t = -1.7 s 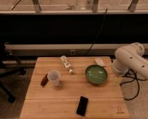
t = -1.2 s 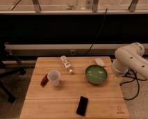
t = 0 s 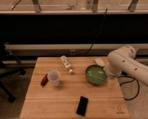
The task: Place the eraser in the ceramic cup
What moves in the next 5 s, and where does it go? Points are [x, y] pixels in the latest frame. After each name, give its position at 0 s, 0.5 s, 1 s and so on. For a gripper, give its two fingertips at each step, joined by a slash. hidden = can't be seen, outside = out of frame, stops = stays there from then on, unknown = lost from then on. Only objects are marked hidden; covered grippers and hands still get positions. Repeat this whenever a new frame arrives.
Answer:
robot's right gripper: [110, 89]/[105, 72] [107, 90]/[101, 73] [103, 93]/[97, 75] [100, 95]/[92, 78] [97, 97]/[89, 81] [96, 100]/[86, 83] [95, 101]/[83, 86] [94, 103]/[81, 89] [94, 104]/[80, 92] [93, 105]/[79, 94] [93, 107]/[79, 96]

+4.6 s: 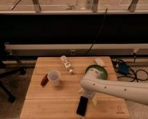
black eraser: [82, 106] [82, 106] [82, 106] [82, 106] [82, 106] [82, 106] [82, 106] [81, 103] [79, 99] [77, 96] [76, 92]
robot's right gripper: [93, 106]/[79, 95] [93, 107]/[79, 96] [94, 108]/[79, 97] [94, 109]/[79, 99] [93, 110]/[78, 100] [90, 111]/[76, 103] [86, 109]/[81, 106] [84, 104]/[83, 104] [84, 101]/[83, 101] [83, 97]/[82, 97] [82, 93]/[81, 93]

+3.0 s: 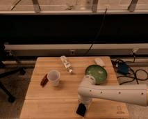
black eraser: [82, 106] [81, 103] [79, 99] [77, 96] [76, 92] [74, 89] [72, 85] [71, 81] [69, 78] [68, 74] [66, 71]
robot's right gripper: [86, 109]/[81, 106] [84, 104]/[83, 104] [84, 101]/[83, 101] [83, 97]/[82, 97] [82, 93]/[81, 93] [81, 89]/[80, 88] [79, 84]/[78, 84] [76, 80]/[75, 80] [73, 77]/[72, 77] [70, 74]/[69, 74] [68, 72]/[67, 71]

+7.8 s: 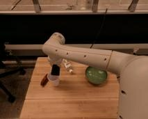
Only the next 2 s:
black eraser: [56, 67] [55, 69] [54, 71] [54, 74] [54, 78]
robot's right gripper: [57, 67]/[56, 67] [57, 70]/[52, 69] [61, 71]/[47, 70] [62, 71]/[46, 69] [63, 70]/[47, 68]

